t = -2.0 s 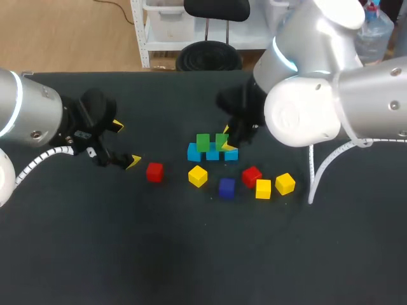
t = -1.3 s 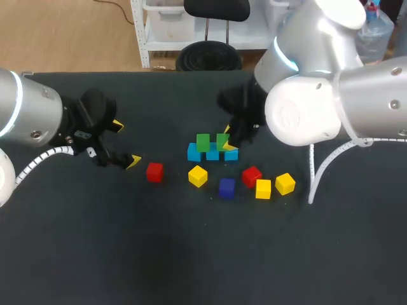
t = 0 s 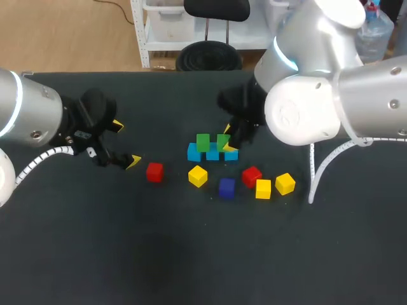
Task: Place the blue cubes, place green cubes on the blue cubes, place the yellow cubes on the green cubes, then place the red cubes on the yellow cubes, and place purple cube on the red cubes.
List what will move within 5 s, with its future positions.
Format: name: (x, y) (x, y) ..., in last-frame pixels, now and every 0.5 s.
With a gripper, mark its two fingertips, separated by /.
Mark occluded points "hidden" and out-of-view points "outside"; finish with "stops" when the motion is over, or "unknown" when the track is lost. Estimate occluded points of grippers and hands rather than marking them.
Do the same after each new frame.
robot's right gripper: (228, 149)/(228, 136) (228, 149)/(229, 132) (232, 144)/(233, 126) (253, 144)/(254, 120) (290, 160)/(281, 128) (314, 174)/(295, 141) (308, 193)/(286, 162) (304, 193)/(284, 166) (300, 195)/(282, 169) (298, 195)/(281, 173) (295, 190)/(280, 171)

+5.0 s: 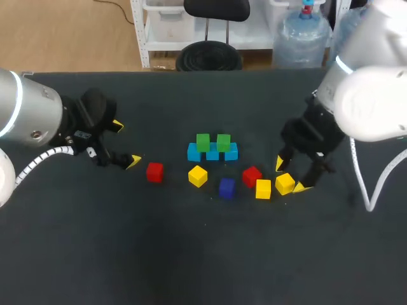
yellow cube: (285, 184) (285, 184) (285, 184) (285, 183) (284, 183) (286, 167) (277, 148) (254, 134) (241, 126) (230, 125) (221, 128)
robot's right gripper: (295, 190)/(280, 171) (291, 192)/(278, 175) (292, 189)/(280, 173) (293, 188)/(282, 174) (291, 186)/(284, 177) (292, 171)/(285, 161) (284, 151)/(280, 140) (260, 138)/(257, 127) (246, 129)/(245, 119) (234, 128)/(234, 118) (226, 131)/(225, 121)

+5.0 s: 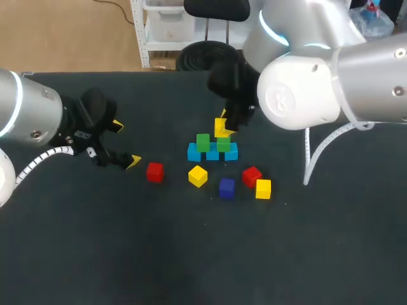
yellow cube: (221, 128) (217, 128) (217, 132) stops
robot's right gripper: (226, 131)/(225, 121) (221, 132)/(221, 122) (221, 135)/(221, 125) (219, 137)/(219, 128) (219, 137)/(219, 127) (218, 137)/(218, 127) (218, 137)/(218, 127) (218, 137)/(218, 127) (218, 139)/(218, 125) (218, 140)/(217, 119) (226, 137)/(227, 111)

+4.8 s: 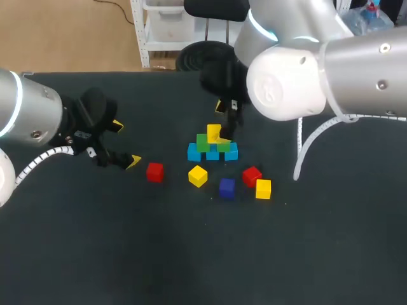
robot's right gripper: (221, 140)/(221, 112) (230, 131)/(230, 118) (229, 128)/(229, 128) (226, 129)/(226, 129) (226, 129)/(226, 129) (229, 128)/(229, 128) (251, 136)/(250, 130) (275, 174)/(270, 144) (280, 192)/(276, 159) (275, 199)/(273, 167) (272, 198)/(271, 175)

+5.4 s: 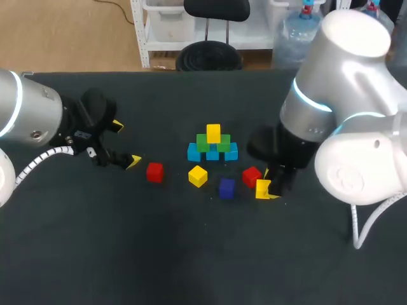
yellow cube: (263, 189) (265, 178) (268, 168) (264, 144) (249, 137) (239, 133) (235, 132) (232, 130) stops
robot's right gripper: (270, 196)/(269, 180) (269, 195)/(268, 184) (274, 180)/(273, 169) (270, 148)/(269, 136) (255, 141)/(253, 130) (246, 138)/(244, 127) (238, 133)/(237, 123) stops

